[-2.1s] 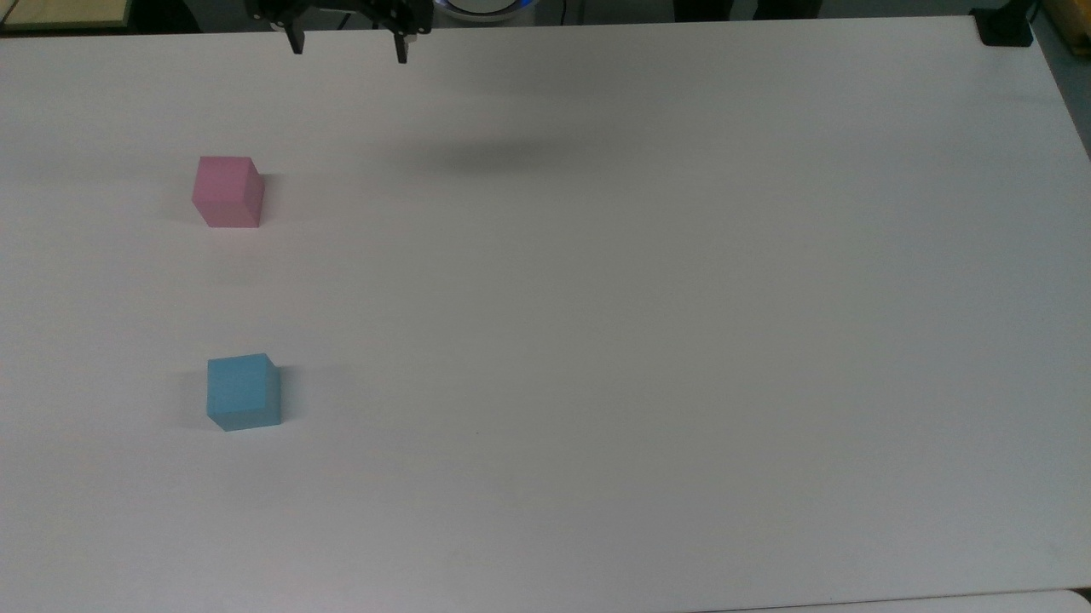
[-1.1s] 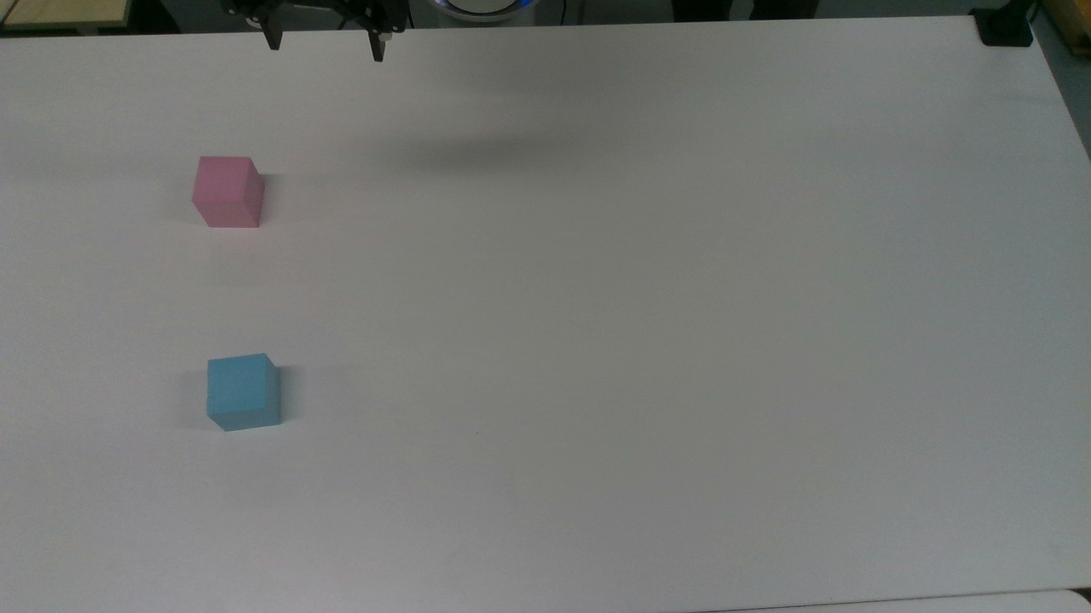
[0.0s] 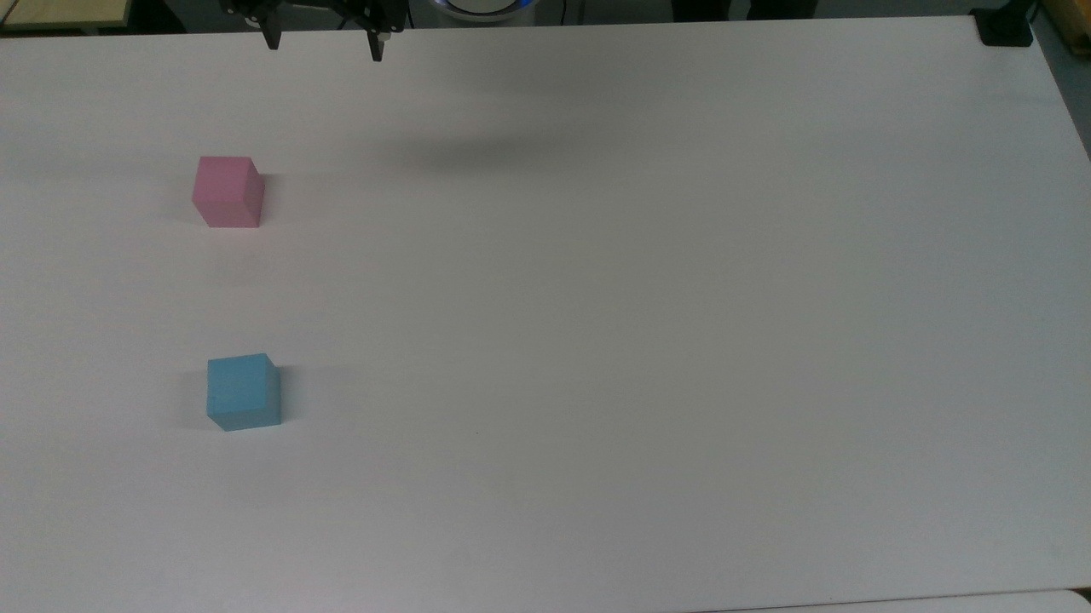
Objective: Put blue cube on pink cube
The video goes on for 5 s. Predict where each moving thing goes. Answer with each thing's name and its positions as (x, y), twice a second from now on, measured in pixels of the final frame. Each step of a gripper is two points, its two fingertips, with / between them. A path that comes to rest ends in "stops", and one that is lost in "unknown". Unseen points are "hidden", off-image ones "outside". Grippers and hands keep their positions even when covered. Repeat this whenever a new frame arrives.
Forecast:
blue cube: (244, 392) (244, 392) (244, 392) (244, 392) (244, 392) (244, 392) (245, 393) (245, 393) (245, 393) (228, 390) (156, 315)
gripper: (280, 42)/(374, 54) (283, 43)/(377, 54) (301, 47)/(395, 55) (264, 199)/(358, 210) (217, 342)/(303, 358) (203, 385)/(287, 395) (196, 386)/(281, 396) (194, 389)/(279, 399) (213, 397)/(273, 403) (202, 395)/(258, 403) (129, 325)/(193, 337)

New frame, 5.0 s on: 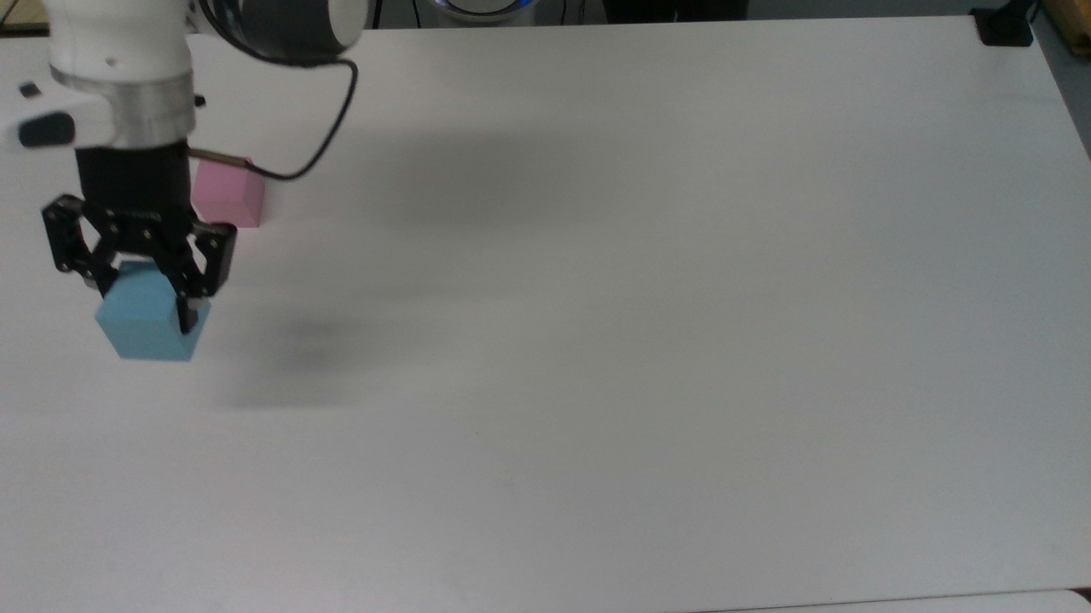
blue cube: (152, 310) (166, 145) (225, 130) (211, 156) (208, 170) stops
gripper: (121, 314)/(186, 325) (137, 152)/(200, 155) (199, 141)/(254, 141) (184, 162)/(235, 166) (182, 179)/(232, 183) (182, 183)/(235, 188) (176, 179)/(230, 184) (173, 172)/(228, 176) (162, 166)/(240, 171) (143, 114)/(231, 118) (243, 113)/(335, 120)

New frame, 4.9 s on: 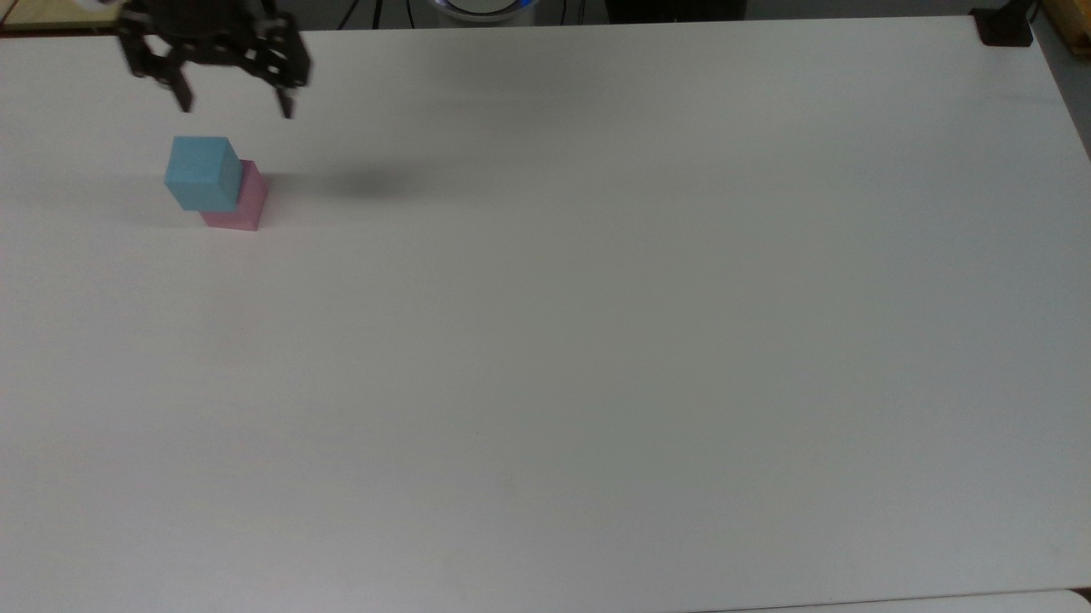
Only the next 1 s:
gripper: (190, 104)/(283, 111) (373, 100)/(466, 103) (422, 85)/(515, 89)

